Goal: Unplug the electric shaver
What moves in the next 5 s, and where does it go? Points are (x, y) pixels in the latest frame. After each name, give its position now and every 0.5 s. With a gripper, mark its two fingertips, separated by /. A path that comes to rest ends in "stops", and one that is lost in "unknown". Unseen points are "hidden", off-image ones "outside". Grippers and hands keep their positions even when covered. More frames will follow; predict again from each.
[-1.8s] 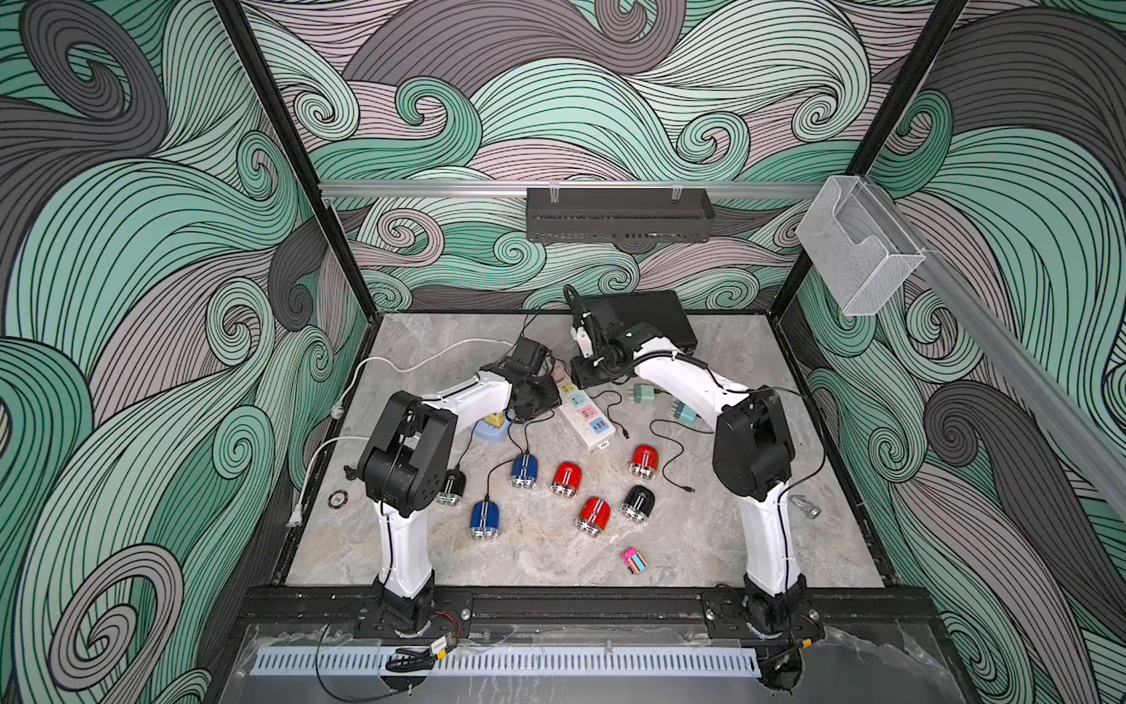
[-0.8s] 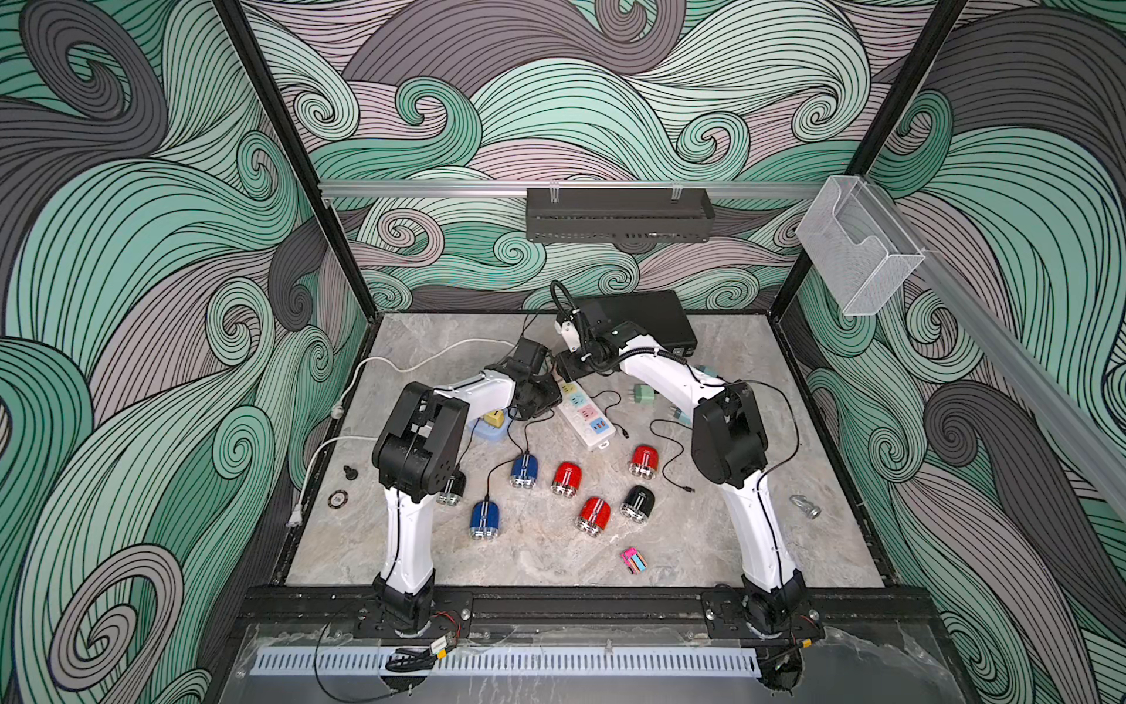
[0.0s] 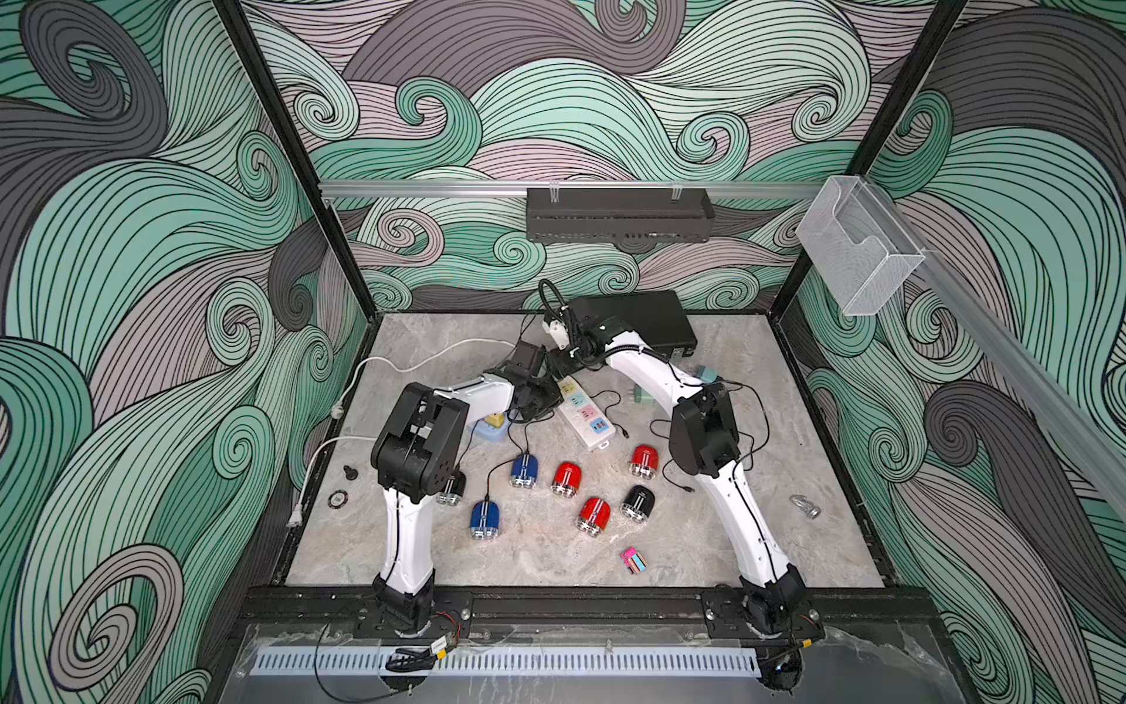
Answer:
robot's right gripper: (549, 369)/(565, 362) (549, 368)/(561, 362) (550, 370)/(559, 366) (549, 371)/(558, 366) (550, 371)/(558, 365) (550, 351)/(559, 346) (565, 353)/(575, 347) (599, 337)/(611, 332) (665, 348)/(680, 344) (701, 403)/(715, 404) (732, 387)/(741, 395)

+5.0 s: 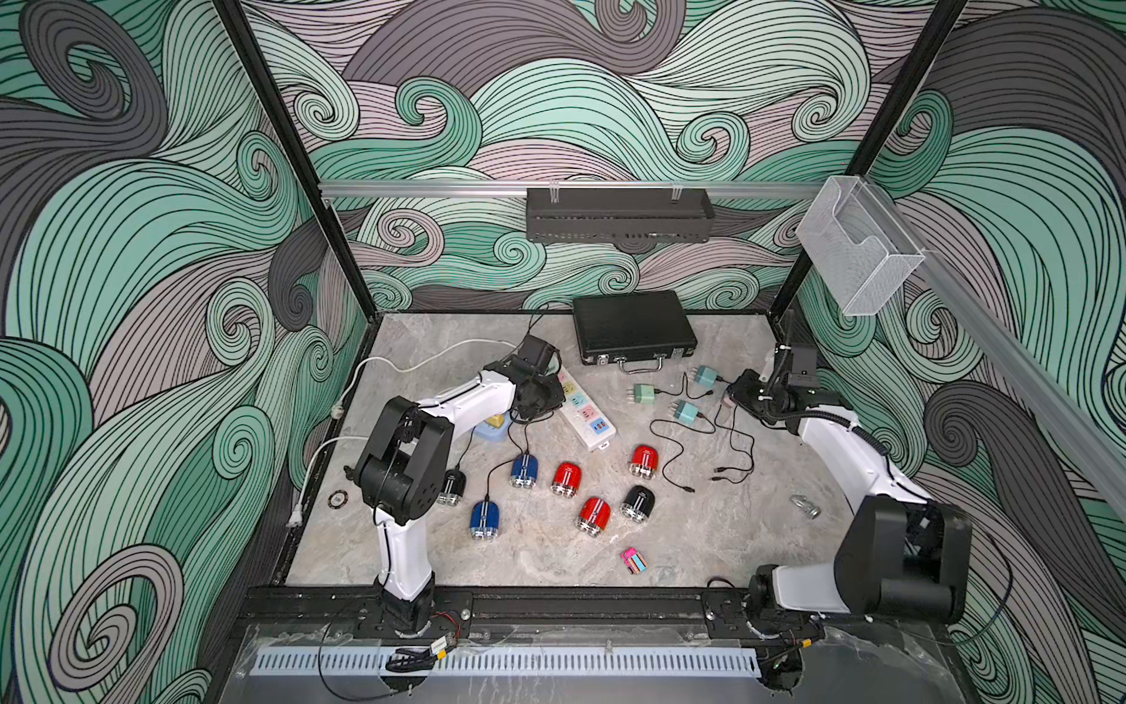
robot's left gripper: (552, 406)/(561, 402) (551, 409)/(560, 405) (550, 411)/(559, 407) (550, 410)/(559, 406) (551, 410)/(560, 406) (549, 408)/(559, 404) (546, 403)/(557, 399) (532, 400)/(553, 394) (526, 405)/(549, 400) (517, 434)/(543, 430) (513, 457)/(540, 455)
robot's right gripper: (730, 389)/(739, 396) (754, 371)/(760, 380) (757, 381)/(761, 391) (750, 379)/(754, 388) (748, 379)/(754, 393) (750, 385)/(758, 402) (751, 400)/(759, 418) (761, 403)/(770, 421) (727, 392)/(742, 405) (684, 392)/(702, 399) (648, 399)/(669, 402)

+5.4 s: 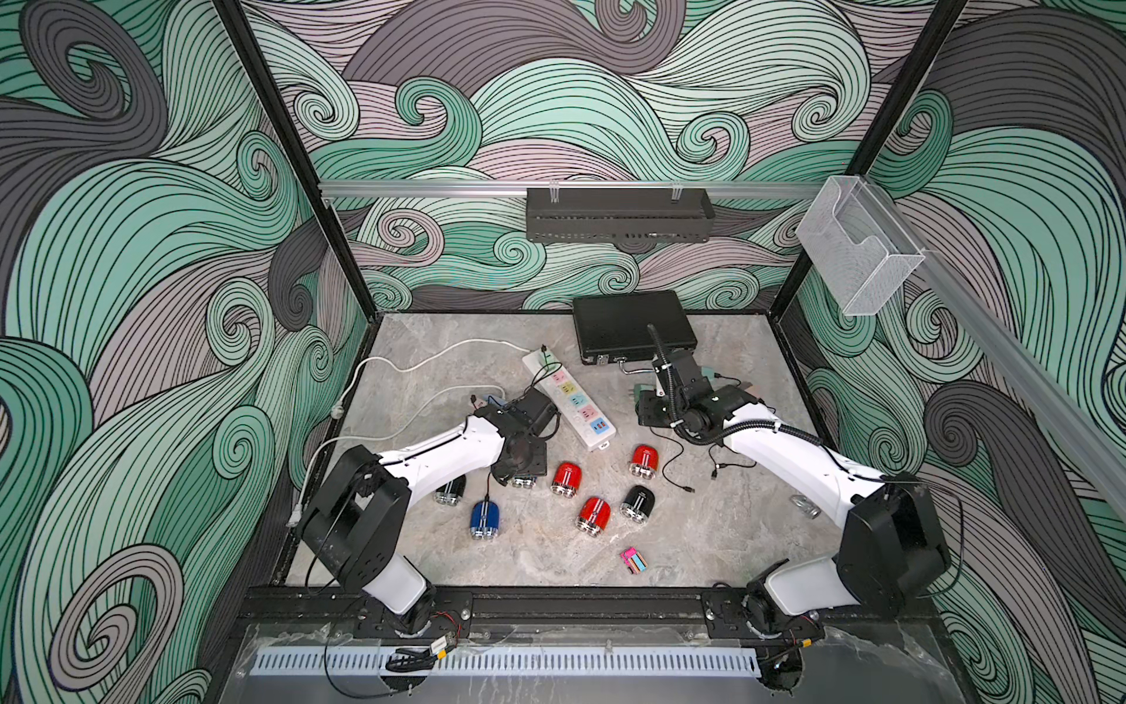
robot's left gripper: (513, 468)/(539, 467) (512, 475)/(537, 474) (517, 469)/(543, 470) (519, 468)/(545, 470) (520, 466)/(545, 469) (520, 467)/(543, 470) (520, 467)/(543, 470) (526, 463)/(549, 465) (532, 456)/(555, 458) (534, 462)/(557, 465) (531, 471)/(553, 474)
robot's right gripper: (636, 408)/(657, 410) (633, 412)/(654, 414) (632, 412)/(652, 413) (631, 413)/(651, 414) (629, 414)/(649, 415) (626, 416)/(647, 417) (627, 417)/(647, 417) (622, 418)/(642, 419) (602, 415)/(620, 417) (574, 423)/(589, 426) (551, 427)/(565, 430)

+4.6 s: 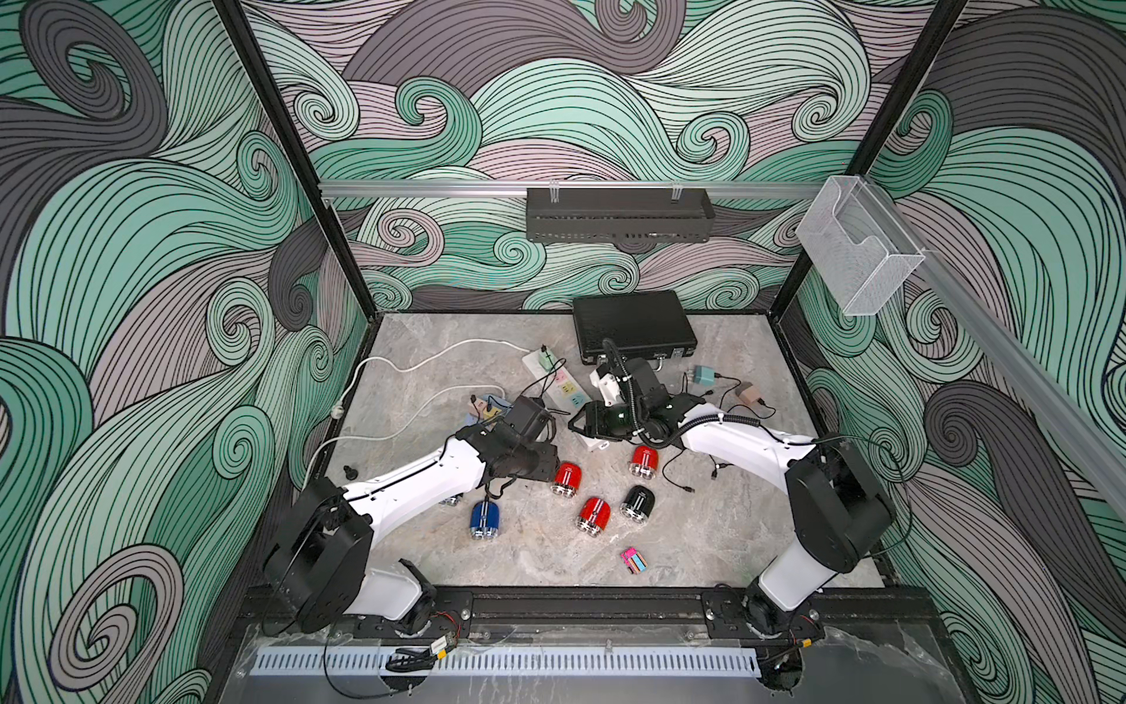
robot's left gripper: (534, 463)/(557, 466) (530, 472)/(553, 475) (531, 471)/(554, 474) (531, 469)/(553, 471) (530, 467)/(552, 469) (529, 467)/(551, 468) (527, 469)/(549, 470) (524, 476)/(546, 477) (518, 484)/(541, 485) (519, 491)/(542, 492) (517, 501)/(541, 503)
robot's right gripper: (569, 426)/(584, 428) (546, 426)/(559, 429) (534, 435)/(544, 438) (533, 435)/(539, 436) (533, 436)/(535, 436) (533, 434)/(534, 435) (535, 425)/(537, 426) (544, 418)/(546, 419) (558, 437)/(560, 437) stops

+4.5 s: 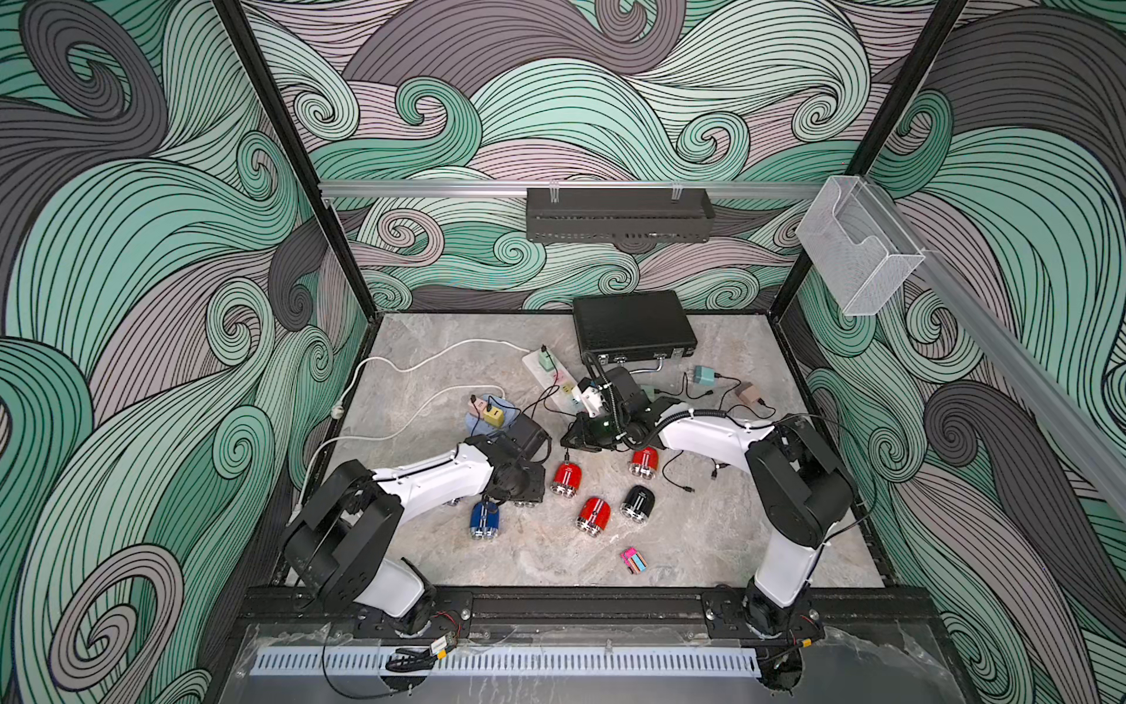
robot's left gripper: (519, 491)/(542, 492) (517, 501)/(541, 503) (517, 506)/(542, 507) (517, 507)/(542, 508) (516, 505)/(542, 506) (516, 506)/(542, 507) (513, 509)/(543, 511) (516, 488)/(550, 490) (521, 441)/(552, 436) (528, 387)/(549, 380) (518, 373)/(534, 365)
robot's right gripper: (562, 443)/(563, 443) (557, 445)/(559, 446) (549, 446)/(551, 446) (549, 448)/(552, 449) (547, 450)/(553, 451) (551, 453)/(563, 455) (558, 447)/(574, 449) (571, 442)/(589, 444) (567, 399)/(586, 398) (562, 372)/(581, 369) (554, 367)/(573, 362)

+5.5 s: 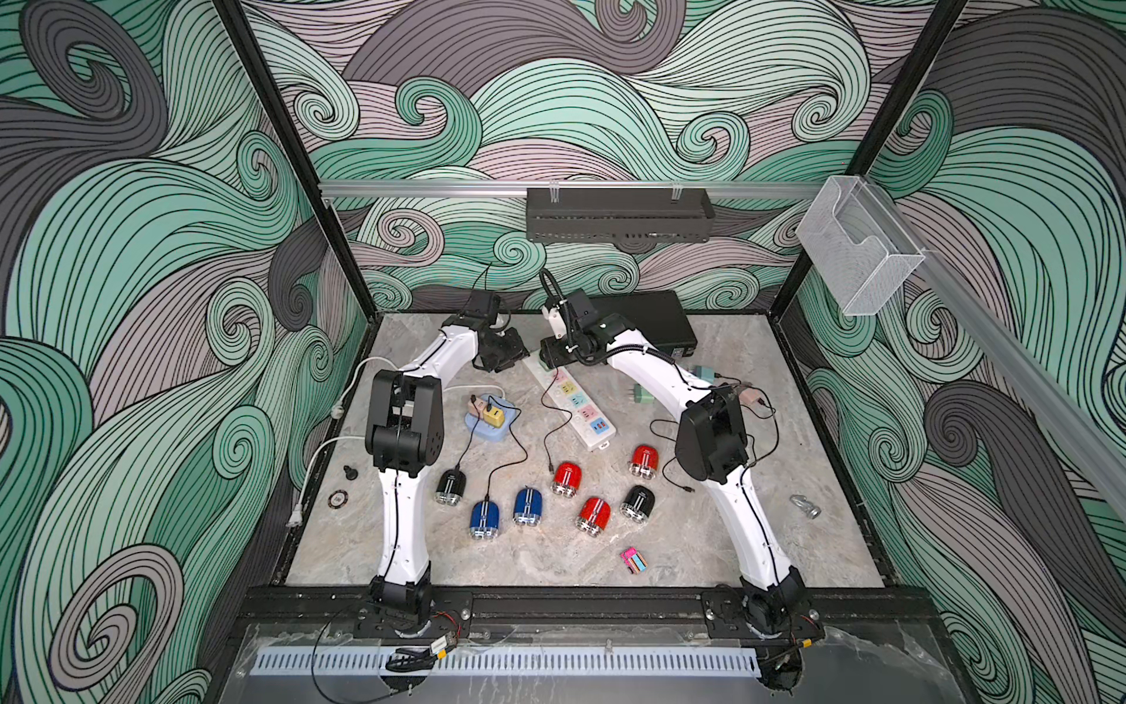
green charger plug: hidden hidden hidden hidden hidden hidden hidden hidden hidden (630, 358) (687, 395)
robot's right gripper: (542, 356)/(560, 351) (539, 359)/(557, 353) (542, 357)/(560, 351) (540, 360)/(554, 354) (543, 359)/(551, 356) (542, 359)/(550, 356) (542, 356)/(550, 352) (545, 348)/(554, 344) (567, 345)/(577, 341) (625, 357)/(637, 354) (684, 390)/(698, 388)

